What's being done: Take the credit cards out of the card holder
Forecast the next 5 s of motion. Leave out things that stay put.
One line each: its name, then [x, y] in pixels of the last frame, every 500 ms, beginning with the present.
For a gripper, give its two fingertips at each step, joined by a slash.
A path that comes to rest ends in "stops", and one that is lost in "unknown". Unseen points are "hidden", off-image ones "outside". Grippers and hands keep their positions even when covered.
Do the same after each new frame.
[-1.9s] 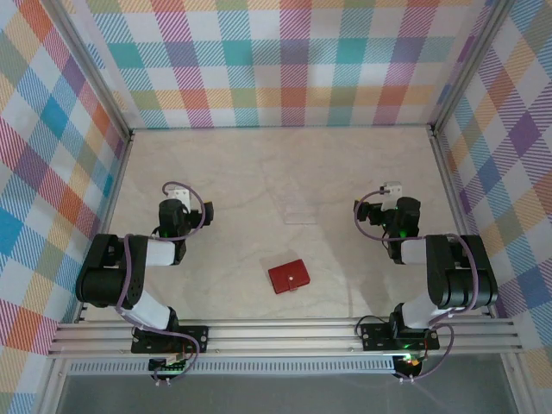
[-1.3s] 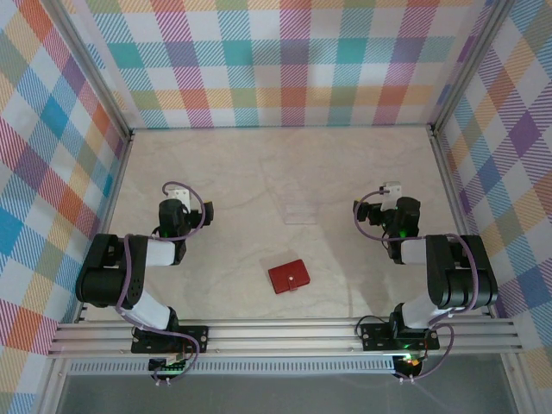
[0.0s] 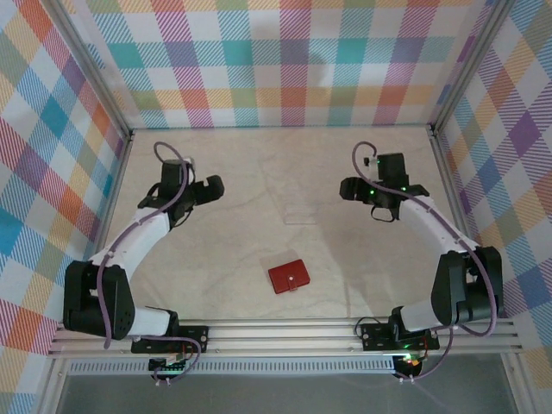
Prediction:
red card holder: [289, 276] [289, 276] [289, 276] [289, 276] [284, 275] [277, 274] [270, 272] stops
robot's left gripper: [190, 193]/[217, 185] [244, 228]/[266, 223] [264, 244]/[280, 240] [273, 253]/[283, 250] [271, 264]/[279, 260] [263, 264]/[270, 261] [258, 261]/[264, 259] [256, 261]/[260, 259] [257, 263]/[264, 261] [256, 266]/[262, 264] [255, 266]/[261, 265]
robot's right gripper: [344, 189]/[364, 191] [314, 235]/[332, 239] [291, 278]/[309, 282] [285, 288]/[304, 292] [283, 278]/[300, 281] [276, 270]/[292, 272] [275, 260]/[289, 259] [281, 258]/[292, 247] [276, 270]/[280, 258] [274, 278]/[276, 266] [274, 274]/[275, 266]

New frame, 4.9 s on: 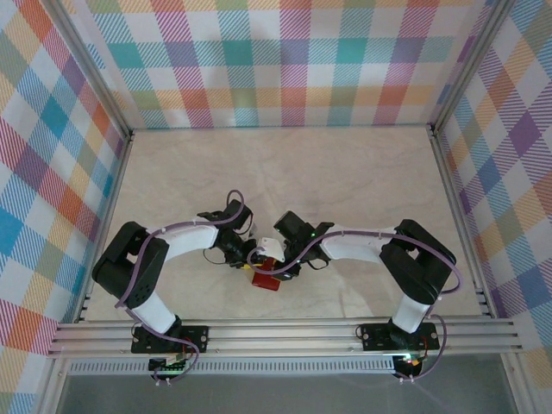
robot's left gripper: [255, 266]/[261, 265] [256, 266]/[261, 265] [258, 266]/[262, 265] [259, 268]/[262, 267] [259, 267]/[262, 266] [249, 265]/[254, 264] [237, 258]/[243, 256] [231, 265]/[238, 263] [235, 262]/[242, 260] [248, 259]/[258, 257] [255, 262]/[274, 261]
robot's right gripper: [274, 275]/[275, 265] [274, 272]/[275, 267] [275, 271]/[275, 269] [276, 270]/[276, 269] [277, 274]/[280, 264] [272, 258]/[283, 251] [270, 264]/[289, 262] [267, 266]/[288, 265] [279, 265]/[289, 265] [287, 271]/[290, 271] [288, 272]/[290, 272]

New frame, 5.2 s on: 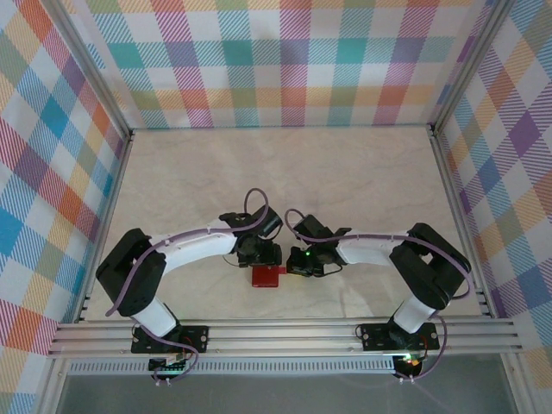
red card holder: [266, 269] [264, 269] [262, 268] [261, 268] [260, 268] [260, 268] [260, 268] [260, 268] [259, 267] [258, 267] [254, 265]
robot's left gripper: [255, 263]/[275, 262] [257, 264]/[280, 266] [252, 264]/[276, 268] [250, 266]/[273, 270] [248, 265]/[271, 269] [242, 257]/[265, 261] [250, 258]/[272, 262] [249, 266]/[272, 271] [246, 263]/[268, 268] [240, 258]/[261, 262] [228, 260]/[241, 261]

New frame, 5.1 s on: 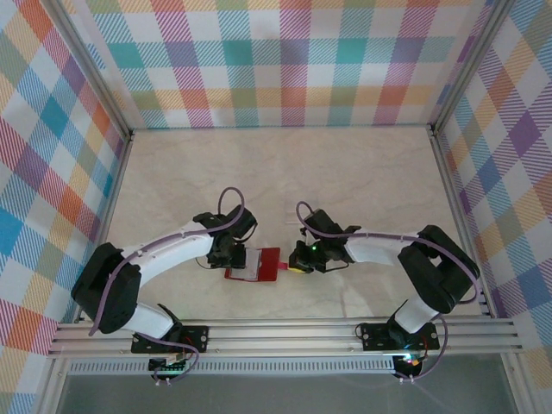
red card holder: [253, 264] [246, 262] [245, 262] [250, 260] [260, 258] [259, 258] [260, 258] [264, 258] [272, 258] [278, 259] [278, 259]
pale credit card: [246, 263] [242, 263] [243, 263] [248, 262] [257, 260] [257, 260] [258, 260] [260, 260] [266, 259] stops
robot's left gripper: [224, 262]/[237, 263] [223, 259]/[236, 258] [214, 258]/[227, 255] [213, 261]/[227, 257] [215, 255]/[229, 252] [217, 252]/[232, 248] [231, 249]/[243, 245] [243, 249]/[252, 246] [252, 254]/[260, 252] stops
robot's right gripper: [290, 268]/[290, 268] [280, 258]/[281, 258] [263, 253]/[264, 254] [281, 255]/[281, 255] [278, 256]/[279, 256] [272, 255]/[273, 255] [274, 257]/[274, 257] [297, 254]/[297, 254] [308, 257]/[308, 257] [314, 260]/[322, 260] [310, 242]/[319, 242]

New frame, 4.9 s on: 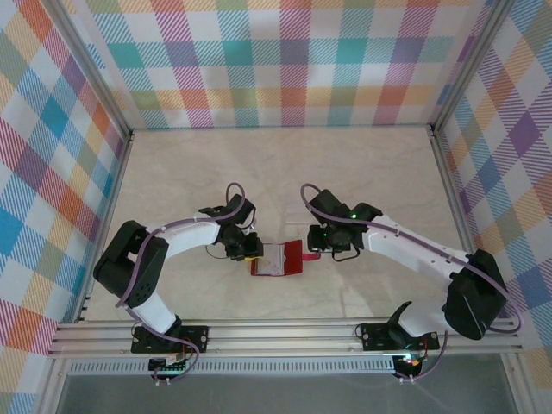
robot's right gripper: [313, 245]/[323, 245] [289, 250]/[295, 251] [295, 265]/[300, 265] [296, 263]/[301, 264] [281, 256]/[287, 257] [280, 257]/[283, 258] [279, 258]/[282, 259] [276, 258]/[279, 259] [280, 259]/[282, 259] stops

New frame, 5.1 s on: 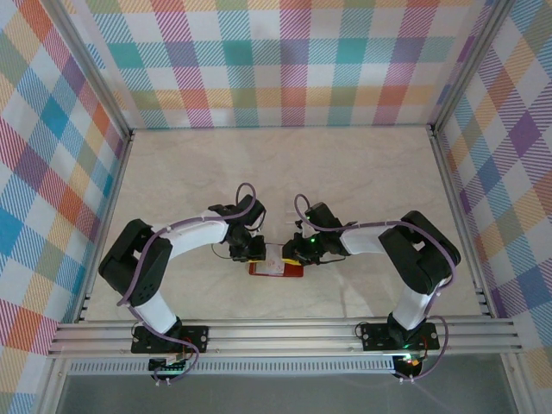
pale credit card: [271, 259] [271, 259] [271, 259] [272, 259] [278, 259] [289, 256] [296, 247] [297, 228] [298, 210] stops
robot's left gripper: [257, 260]/[262, 260] [263, 261]/[266, 261] [268, 263]/[268, 263] [269, 263]/[269, 263] [266, 262]/[267, 262] [263, 261]/[264, 261] [255, 250]/[257, 249] [249, 252]/[252, 251] [246, 252]/[249, 251] stops
robot's right gripper: [281, 258]/[285, 260] [281, 259]/[285, 260] [280, 258]/[284, 260] [280, 258]/[283, 260] [282, 258]/[284, 259] [293, 259]/[294, 259] [303, 242]/[304, 242] [306, 220]/[306, 220] [305, 214]/[305, 213] [302, 208]/[302, 208] [305, 213]/[305, 213]

